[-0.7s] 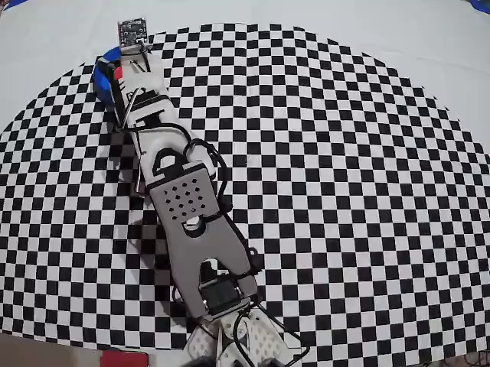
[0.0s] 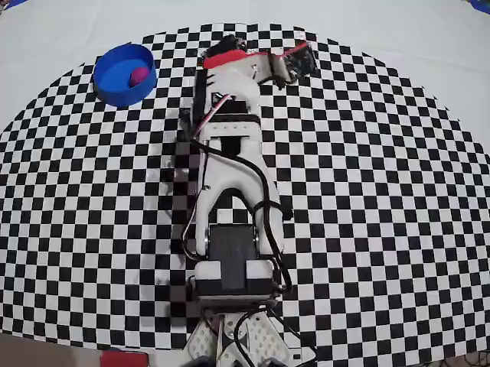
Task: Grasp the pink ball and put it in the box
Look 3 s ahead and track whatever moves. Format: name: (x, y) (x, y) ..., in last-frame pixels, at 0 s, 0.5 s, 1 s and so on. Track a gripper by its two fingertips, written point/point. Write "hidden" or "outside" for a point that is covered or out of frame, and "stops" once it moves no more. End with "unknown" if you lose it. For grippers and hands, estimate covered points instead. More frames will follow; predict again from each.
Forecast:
gripper: (237, 12)/(237, 12) (245, 61)/(245, 61) (241, 114)/(241, 114) (240, 140)/(240, 140) (240, 161)/(240, 161) stops

